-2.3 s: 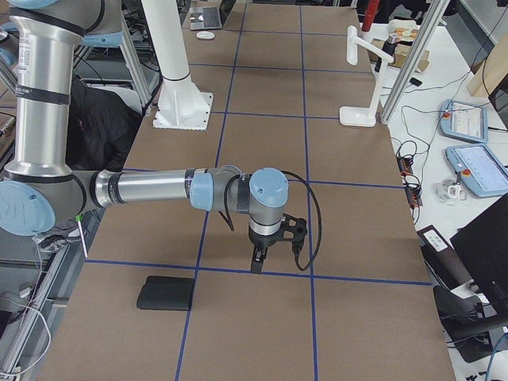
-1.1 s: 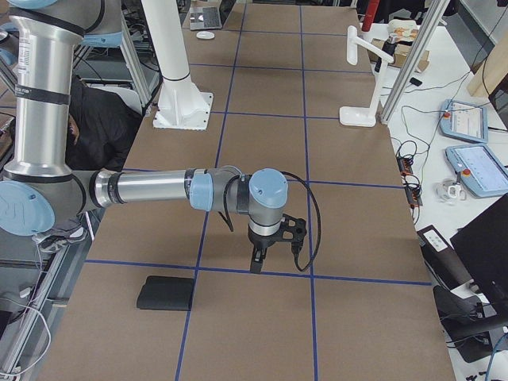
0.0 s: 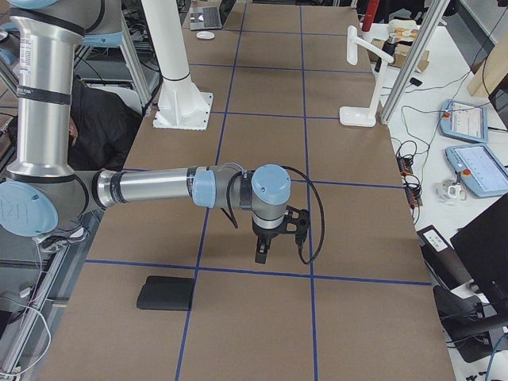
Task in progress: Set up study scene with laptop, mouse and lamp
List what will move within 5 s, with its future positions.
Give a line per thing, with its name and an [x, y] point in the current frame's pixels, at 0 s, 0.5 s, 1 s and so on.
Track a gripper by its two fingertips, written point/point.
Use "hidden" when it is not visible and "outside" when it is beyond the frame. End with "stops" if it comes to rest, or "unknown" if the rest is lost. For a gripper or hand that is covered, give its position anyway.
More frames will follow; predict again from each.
green-handled reacher stick: [86, 208] [84, 209] [83, 211] [78, 213] [73, 214] [68, 216] [69, 215] [69, 214] [70, 212] stops
robot's right gripper: [268, 230]/[262, 258] [268, 230]/[263, 257] [267, 228]/[261, 256] [264, 220]/[259, 248] [255, 215]/[249, 242] [253, 215]/[247, 243] [254, 215]/[247, 243] [254, 214]/[247, 243] [253, 213]/[246, 242] [252, 214]/[245, 243] [250, 215]/[242, 244]

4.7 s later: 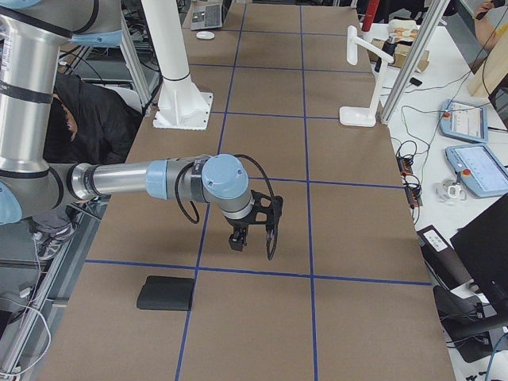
grey laptop: [212, 13] [214, 9] [226, 5] [239, 2] [255, 4] [256, 21] [257, 38] [256, 52] [253, 63] [255, 71] [261, 75]
green-handled reacher stick: [73, 206] [72, 209] [72, 209] [73, 209] [71, 214] [72, 212] [74, 210] [74, 210] [73, 212] [71, 216] [70, 222]
robot's left gripper: outside outside outside outside outside outside outside [274, 20]/[275, 20] [274, 32]/[275, 32] [283, 40]/[284, 41] [287, 45]/[288, 45]
robot's right gripper: [252, 214]/[244, 243] [248, 217]/[240, 246] [245, 218]/[236, 247] [240, 223]/[230, 252] [234, 231]/[222, 260] [232, 237]/[219, 266] stops

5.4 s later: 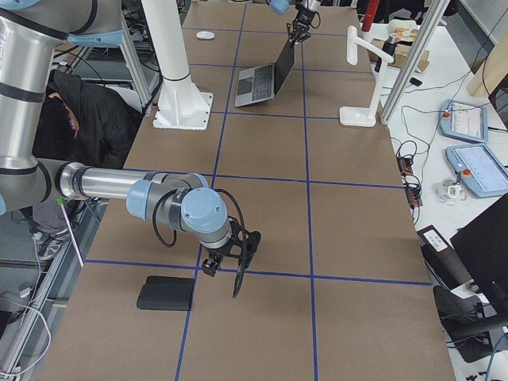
grey laptop: [266, 79] [269, 80] [272, 82] [274, 83] [276, 83] [280, 83] stops
green-handled reacher stick: [69, 226] [74, 212] [77, 206] [73, 217] [77, 206] [73, 212] [73, 214] [72, 216] [70, 219] [70, 218] [71, 211]
robot's left gripper: [290, 48]/[291, 49] [295, 54]/[296, 55] [297, 56]/[298, 56] [299, 57]/[300, 57] [302, 58]/[303, 59] [306, 58]/[307, 58] [306, 58]/[309, 59] [301, 55]/[315, 59] [309, 42]/[326, 45] [309, 29]/[326, 30] [306, 17]/[320, 18]
robot's right gripper: [232, 239]/[219, 267] [232, 238]/[219, 266] [233, 238]/[219, 266] [233, 238]/[219, 266] [233, 238]/[219, 266] [233, 238]/[219, 266] [233, 238]/[219, 266] [233, 238]/[219, 266] [237, 235]/[225, 263] [247, 229]/[237, 258] [249, 229]/[240, 258]

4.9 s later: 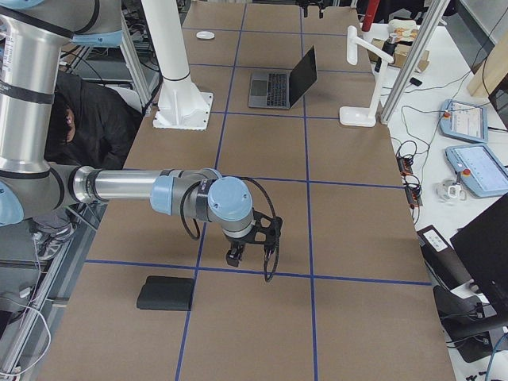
green-handled reacher stick: [71, 210] [70, 215] [69, 219] [72, 214] [74, 214] [69, 233] [73, 208] [73, 206] [73, 205] [71, 212] [70, 216]
robot's left gripper: [306, 18]/[321, 18] [305, 15]/[314, 18] [300, 15]/[307, 20] [300, 14]/[304, 20] [297, 14]/[300, 20] stops
robot's right gripper: [249, 229]/[240, 257] [246, 223]/[236, 251] [239, 220]/[232, 247] [211, 240]/[214, 268] [195, 255]/[200, 282] [195, 263]/[205, 289] [200, 270]/[210, 294] [188, 276]/[198, 300] [183, 276]/[192, 301] stops

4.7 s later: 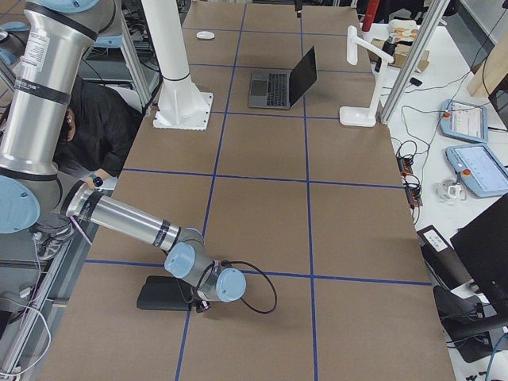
black mouse pad: [166, 293] [165, 291] [164, 289] [164, 288] [173, 271] [199, 242] [222, 203] [243, 159] [250, 145] [256, 136] [262, 139]
robot's left gripper: [297, 11]/[299, 17] [297, 11]/[299, 17] [297, 10]/[299, 16] [296, 10]/[298, 17] [293, 11]/[295, 17] [287, 11]/[287, 18] [284, 10]/[283, 18] stops
robot's right gripper: [182, 275]/[192, 300] [180, 278]/[189, 302] [181, 287]/[183, 293] [182, 282]/[182, 282] [191, 260]/[191, 260] [211, 224]/[211, 225] [232, 184]/[232, 184] [248, 143]/[248, 144] [253, 124]/[253, 124] [261, 118]/[261, 118] [270, 122]/[270, 122]

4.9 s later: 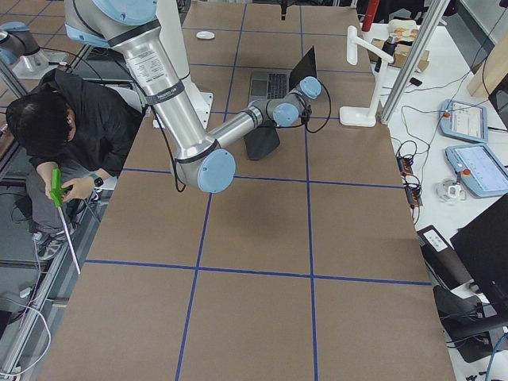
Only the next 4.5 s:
black mouse pad: [262, 139] [265, 136] [267, 133] [266, 133] [266, 133] [266, 131] [267, 129] [264, 130] stops
green-handled reacher stick: [64, 220] [68, 207] [69, 206] [70, 204] [71, 203] [70, 206] [66, 214] [68, 210] [68, 210] [65, 215]
robot's right gripper: [269, 122]/[269, 122] [274, 117]/[274, 117] [276, 115]/[276, 115] [278, 114]/[278, 114] [279, 116]/[279, 116] [279, 118]/[279, 118] [281, 113]/[281, 113] [279, 116]/[279, 116] stops

